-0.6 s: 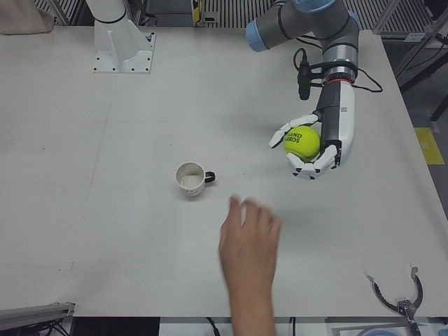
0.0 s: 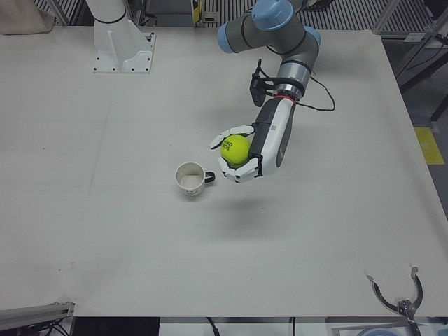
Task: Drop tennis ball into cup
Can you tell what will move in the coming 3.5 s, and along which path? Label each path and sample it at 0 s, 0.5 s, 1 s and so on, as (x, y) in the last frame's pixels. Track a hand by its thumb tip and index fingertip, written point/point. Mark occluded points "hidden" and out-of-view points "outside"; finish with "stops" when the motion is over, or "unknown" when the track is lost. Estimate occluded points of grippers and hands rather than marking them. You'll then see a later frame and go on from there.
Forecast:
yellow tennis ball: (235, 150) (213, 151) (192, 152) (179, 152) (179, 150) (181, 154) (185, 166) (189, 178)
white robot hand: (211, 148)/(219, 159) (192, 147)/(198, 159) (173, 146)/(177, 158) (162, 145)/(164, 157) (162, 143)/(161, 162) (167, 144)/(162, 179) (179, 146)/(180, 190) (190, 148)/(198, 200)

